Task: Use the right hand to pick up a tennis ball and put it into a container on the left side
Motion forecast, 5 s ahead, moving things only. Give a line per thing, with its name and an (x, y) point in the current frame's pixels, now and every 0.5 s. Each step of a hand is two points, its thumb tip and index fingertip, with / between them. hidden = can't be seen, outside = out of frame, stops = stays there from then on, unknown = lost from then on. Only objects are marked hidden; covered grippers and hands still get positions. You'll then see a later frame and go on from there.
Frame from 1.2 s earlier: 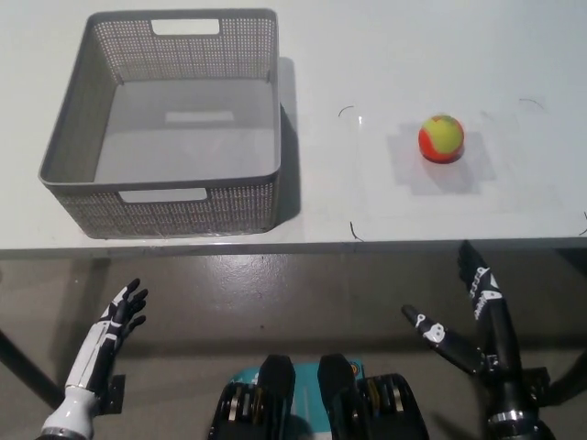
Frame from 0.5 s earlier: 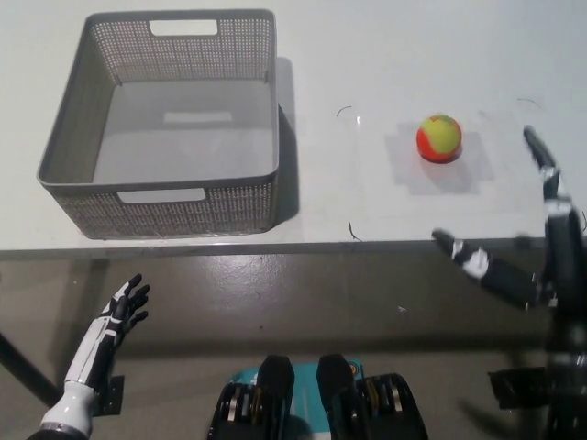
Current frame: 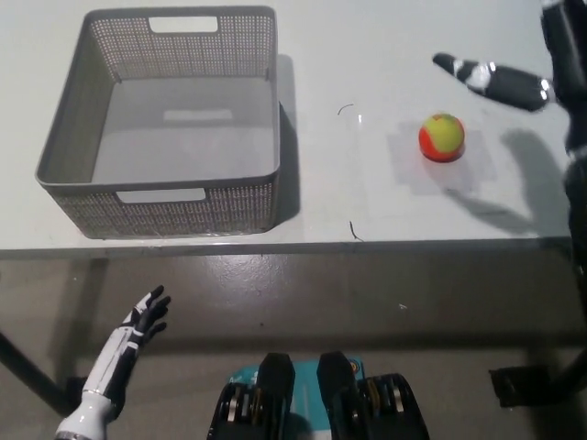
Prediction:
left robot hand: (136, 311)/(162, 287) (144, 322)/(172, 299) (147, 322)/(174, 299) (146, 321)/(174, 299) (143, 323)/(171, 299) (141, 323)/(169, 300) (138, 321)/(166, 298) (135, 318)/(163, 295) (132, 313)/(161, 291) (131, 305)/(159, 283) (130, 297)/(159, 275)
right robot hand: (435, 58)/(523, 0) (398, 37)/(455, 0) (394, 57)/(438, 1) (393, 100)/(430, 31) (396, 125)/(431, 64) (399, 138)/(435, 82) (396, 143)/(431, 88) (391, 148)/(424, 95) (391, 153)/(421, 102) (405, 151)/(424, 113) (427, 137)/(434, 118)

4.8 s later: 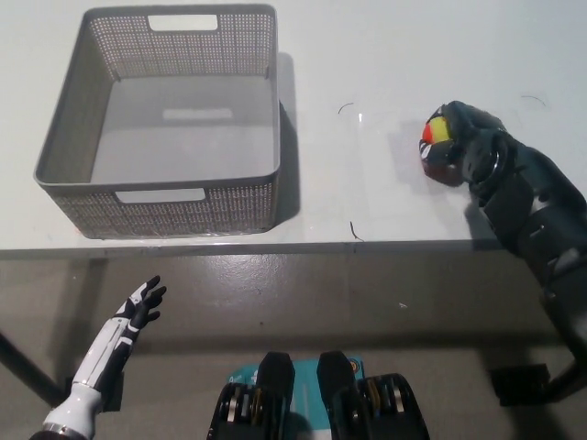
yellow and orange tennis ball: (444, 138) (452, 114) (449, 38) hidden (175, 35) (185, 111) (178, 171) (147, 185) (144, 191) stops
left robot hand: (130, 300)/(159, 278) (130, 295)/(158, 273) (129, 297)/(158, 274) (131, 305)/(160, 282) (139, 312)/(168, 289) (145, 308)/(175, 286) (152, 302)/(182, 281) (154, 304)/(184, 284) (152, 314)/(183, 293) (148, 330)/(177, 309) (141, 331)/(170, 310)
right robot hand: (422, 142)/(428, 122) (430, 113)/(440, 93) (426, 34)/(440, 11) outside (145, 37)/(153, 22) (162, 108)/(171, 65) (171, 133)/(198, 58) (187, 46)/(230, 0) (299, 148)/(352, 60) (422, 278)/(485, 197) (429, 345)/(486, 277)

